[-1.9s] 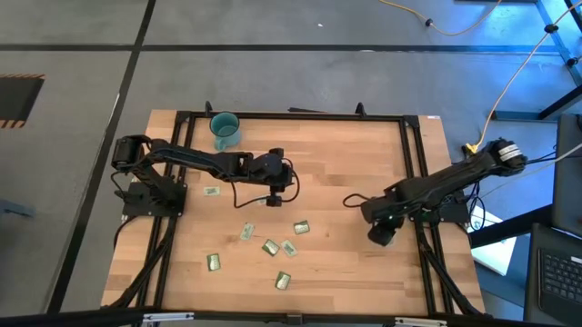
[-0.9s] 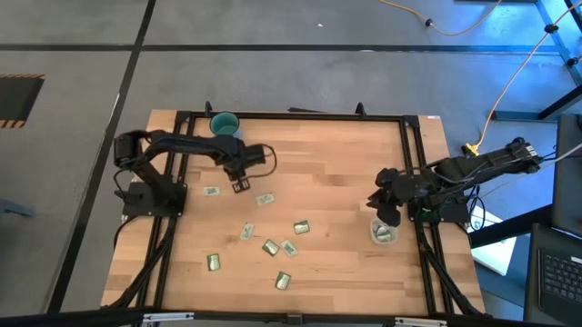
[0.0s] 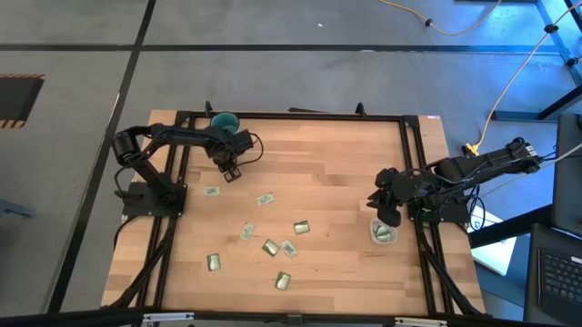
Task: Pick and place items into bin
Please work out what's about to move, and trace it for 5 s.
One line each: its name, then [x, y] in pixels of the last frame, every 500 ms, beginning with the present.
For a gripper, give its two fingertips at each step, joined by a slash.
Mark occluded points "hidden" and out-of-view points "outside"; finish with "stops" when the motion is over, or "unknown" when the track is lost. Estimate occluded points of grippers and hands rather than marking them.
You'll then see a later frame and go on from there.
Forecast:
small green packet: hidden hidden hidden hidden [295, 202] [291, 213] [292, 213] [293, 213] [296, 213] hidden hidden
robot's left gripper: [223, 162]/[225, 166] [224, 167]/[225, 169] [236, 172]/[236, 172] [289, 195]/[289, 195] [293, 206]/[293, 206] [288, 218]/[288, 218] [288, 218]/[288, 218] [288, 218]/[288, 218] [292, 213]/[290, 214] [295, 186]/[293, 191] [295, 187]/[293, 191]
robot's right gripper: [368, 206]/[369, 200] [368, 206]/[369, 200] [368, 206]/[369, 200] [347, 209]/[345, 202] [317, 218]/[314, 210] [306, 213]/[304, 206] [300, 214]/[298, 207] [299, 211]/[298, 207] [299, 209]/[299, 209] [345, 217]/[345, 217] [387, 233]/[387, 233]

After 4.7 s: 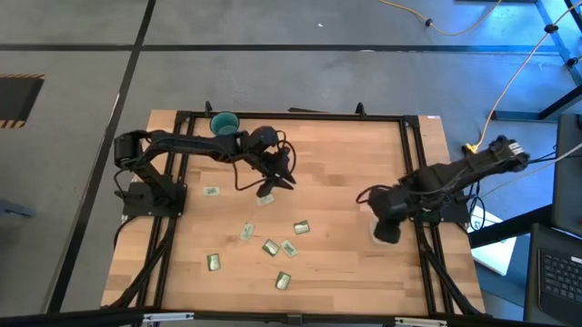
robot's left gripper: [295, 184]/[293, 189] [294, 187]/[292, 191] [294, 185]/[292, 189] [274, 187]/[272, 193] [232, 186]/[233, 190] [213, 186]/[216, 190] [202, 190]/[206, 194] [202, 192]/[205, 195] [204, 194]/[204, 194] [237, 187]/[237, 187] [282, 192]/[282, 192]
robot's right gripper: [381, 225]/[381, 225] [387, 234]/[387, 234] [384, 230]/[385, 230] [375, 226]/[377, 220] [360, 205]/[362, 197] [350, 194]/[350, 187] [350, 189]/[350, 181] [350, 189]/[350, 181] [350, 189]/[350, 181] [349, 188]/[348, 180] [328, 183]/[326, 175]

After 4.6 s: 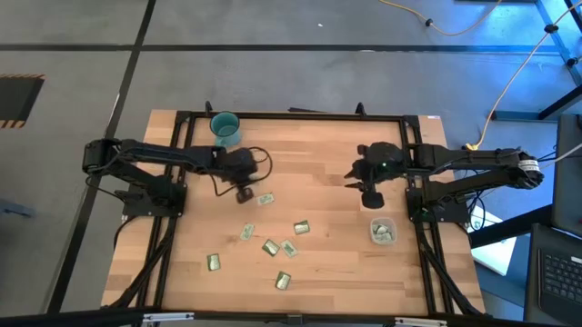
small green packet: hidden hidden [296, 209] [300, 210] [302, 209] [307, 207] [349, 218] [379, 229] [381, 231] stops
robot's left gripper: [253, 183]/[253, 183] [283, 195]/[283, 195] [294, 211]/[294, 211] [301, 212]/[301, 212] [302, 210]/[302, 211] [304, 207]/[303, 208] [312, 181]/[310, 185] [313, 179]/[312, 183] [312, 180]/[311, 184] [309, 181]/[307, 186] [272, 190]/[270, 195]
robot's right gripper: [346, 187]/[345, 179] [324, 186]/[321, 177] [311, 200]/[307, 192] [309, 210]/[305, 203] [308, 210]/[305, 206] [308, 207]/[308, 207] [354, 215]/[354, 215] [380, 228]/[380, 228] [385, 230]/[385, 230] [379, 230]/[380, 225] [358, 212]/[358, 205]

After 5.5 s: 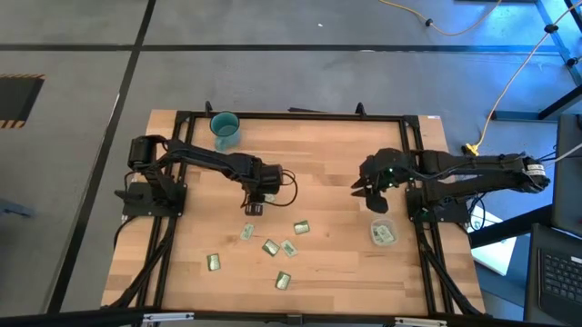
small green packet: [265, 199] [265, 199] [265, 199] [285, 200] [303, 200] [306, 200] [306, 200] [325, 206] [375, 225] [382, 230] [382, 231]
robot's left gripper: [262, 195]/[261, 200] [259, 197]/[259, 202] [258, 200]/[258, 200] [282, 198]/[282, 198] [301, 203]/[301, 203] [302, 204]/[302, 204] [302, 204]/[302, 204] [301, 192]/[299, 197] [303, 181]/[301, 186] stops
robot's right gripper: [352, 195]/[352, 189] [352, 196]/[352, 189] [352, 196]/[352, 189] [342, 192]/[341, 184] [330, 196]/[328, 188] [313, 199]/[310, 191] [309, 199]/[308, 197] [323, 201]/[323, 200] [389, 226]/[389, 225] [388, 230]/[388, 230] [386, 232]/[388, 228]

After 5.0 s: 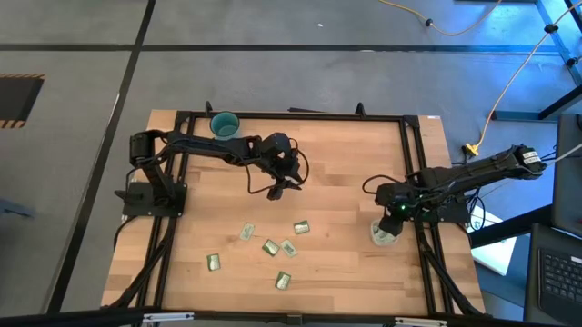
small green packet: [301, 227] [301, 227] [301, 227] [301, 227] [305, 222] [314, 208] [321, 199] [324, 199] [325, 198] [343, 209] [365, 223]
robot's left gripper: [303, 184]/[301, 189] [300, 207]/[297, 211] [299, 220]/[297, 225] [300, 224]/[299, 228] [299, 226]/[299, 226] [309, 207]/[309, 207] [320, 198]/[320, 198] [322, 199]/[322, 199] [324, 198]/[324, 198] [321, 195]/[321, 200] [308, 205]/[307, 212]
robot's right gripper: [386, 232]/[388, 228] [366, 204]/[367, 198] [357, 200]/[358, 194] [357, 201]/[358, 194] [357, 201]/[358, 194] [350, 200]/[351, 193] [337, 201]/[340, 193] [328, 199]/[332, 191] [328, 200]/[330, 196] [331, 198]/[331, 197] [387, 223]/[387, 223]

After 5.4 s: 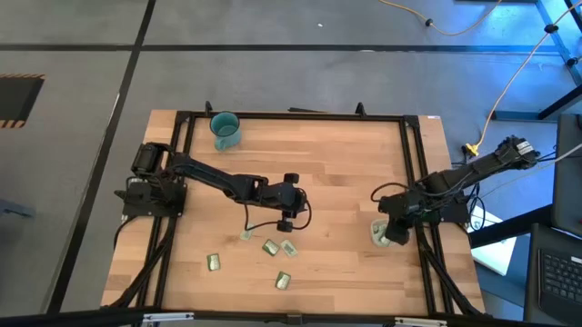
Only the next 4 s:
small green packet: [247, 232] [247, 232] [247, 232] hidden hidden hidden hidden hidden [327, 186]
robot's left gripper: [307, 202]/[306, 209] [307, 203]/[306, 209] [286, 203]/[285, 209] [251, 223]/[250, 229] [249, 223]/[249, 228] [248, 226]/[248, 227] [259, 225]/[259, 225] [296, 200]/[296, 200] [329, 181]/[329, 181]
robot's right gripper: [389, 237]/[389, 237] [388, 235]/[388, 233] [376, 216]/[378, 210] [361, 201]/[363, 195] [359, 199]/[361, 193] [358, 199]/[361, 193] [359, 199]/[361, 193] [356, 200]/[357, 192] [349, 200]/[350, 191]

